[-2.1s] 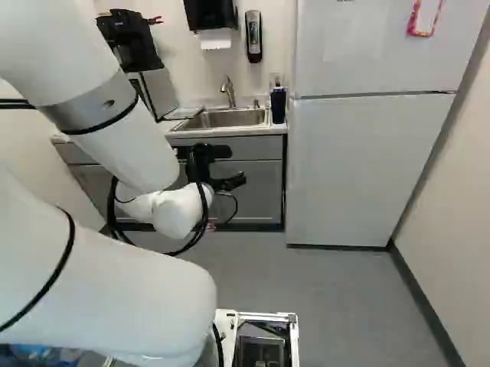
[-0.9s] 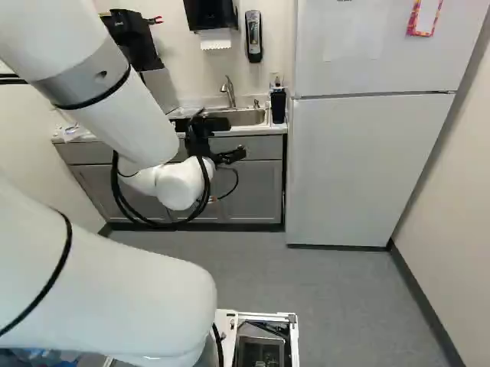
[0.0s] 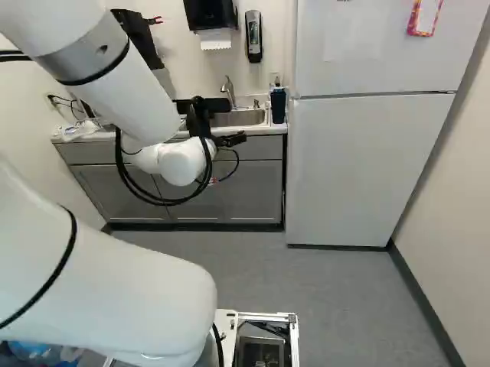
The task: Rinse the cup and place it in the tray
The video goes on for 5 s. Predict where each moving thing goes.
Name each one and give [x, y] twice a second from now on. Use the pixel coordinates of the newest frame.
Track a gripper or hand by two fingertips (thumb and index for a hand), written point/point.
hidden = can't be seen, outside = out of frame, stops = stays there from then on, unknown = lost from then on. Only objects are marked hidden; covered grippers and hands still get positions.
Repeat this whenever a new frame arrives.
robot gripper: [189, 135]/[243, 132] [189, 125]/[243, 123] [189, 117]/[243, 115] [189, 109]/[243, 107] [189, 101]/[243, 100] [189, 94]/[243, 93] [189, 88]/[243, 87] [189, 83]/[243, 82] [188, 76]/[242, 76] [188, 70]/[242, 70] [188, 68]/[242, 68]

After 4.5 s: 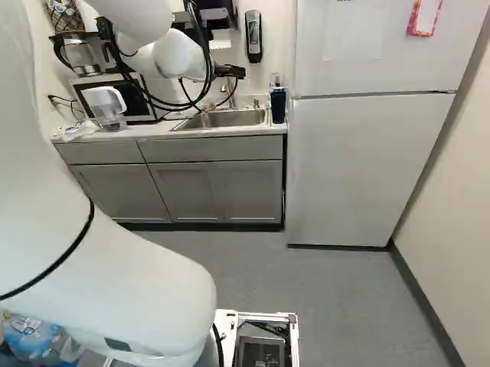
black plastic cup: [279, 107] [279, 108] [280, 109] [281, 110] [282, 112] [282, 115] [280, 117] [273, 119] [271, 122] [274, 125] [277, 127]
metal faucet handle: [228, 81] [228, 82] [228, 82] [228, 83] [223, 83] [218, 84] [209, 86] [197, 87] [189, 89] stops

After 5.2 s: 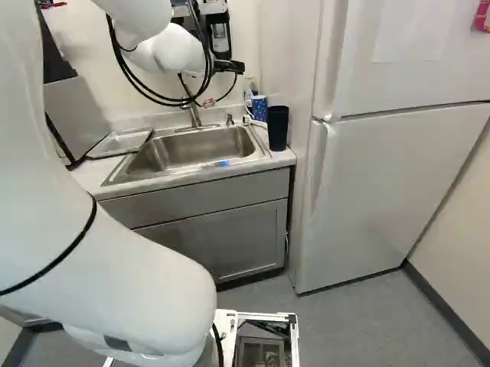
robot gripper: [188, 66]/[241, 66] [187, 66]/[241, 66] [182, 66]/[234, 66] [175, 66]/[224, 67] [173, 70]/[219, 72] [172, 75]/[216, 77] [173, 77]/[216, 79] [176, 78]/[218, 81] stops
human hand: outside outside outside outside outside [488, 279]/[488, 296] [488, 281]/[486, 297] [484, 281]/[487, 300] [483, 284]/[487, 304] [485, 290]/[487, 309] [482, 290]/[487, 311]

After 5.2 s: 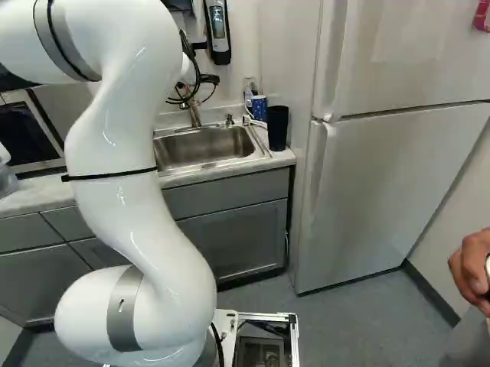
robot gripper: [178, 78]/[218, 80] [179, 73]/[218, 75] [178, 73]/[217, 74] [173, 73]/[215, 74] [167, 75]/[211, 77] [162, 82]/[208, 86] [163, 91]/[210, 97] [169, 96]/[217, 103] [175, 95]/[223, 103] [181, 95]/[229, 104] [187, 98]/[235, 108]
human hand: [479, 289]/[487, 312] [476, 290]/[485, 314] [478, 296]/[487, 319] [488, 306]/[488, 326] outside outside outside outside outside outside [488, 349]/[485, 365]

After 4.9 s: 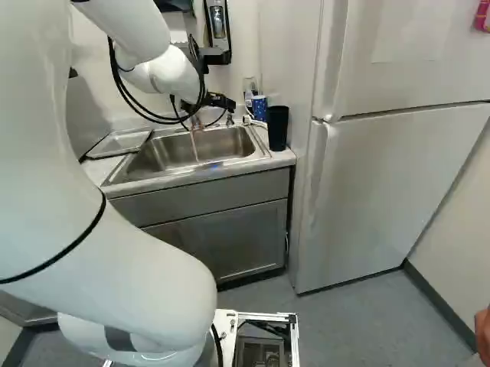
robot gripper: [186, 97]/[234, 106] [193, 104]/[240, 115] [207, 103]/[252, 119] [213, 102]/[256, 121] [220, 100]/[260, 124] [225, 99]/[263, 125] [226, 98]/[263, 126] [230, 98]/[263, 131] [233, 98]/[265, 131] [236, 99]/[266, 133] [243, 100]/[267, 137]
human hand: [488, 348]/[486, 365] [488, 356]/[482, 365] [475, 355]/[479, 365] [461, 354]/[466, 365] [448, 354]/[454, 365] [436, 352]/[444, 365] [436, 353]/[444, 365] [439, 354]/[446, 365] [436, 350]/[444, 363] stops

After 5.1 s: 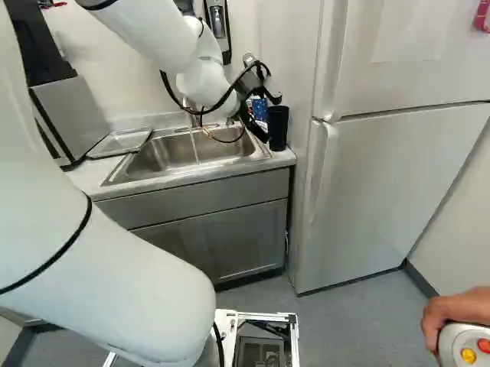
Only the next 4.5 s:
robot gripper: [245, 100]/[268, 138] [252, 102]/[276, 139] [252, 106]/[281, 137] [250, 112]/[285, 131] [251, 112]/[289, 127] [253, 109]/[289, 124] [252, 109]/[289, 124] [251, 109]/[288, 123] [251, 109]/[288, 123] [252, 113]/[288, 127]
human hand: [432, 349]/[441, 362] [427, 348]/[436, 362] [430, 342]/[439, 357] [438, 349]/[446, 363] [439, 351]/[447, 364] [437, 352]/[445, 365] [435, 354]/[443, 365] [434, 356]/[442, 365] [435, 358]/[443, 365] [441, 359]/[448, 365]

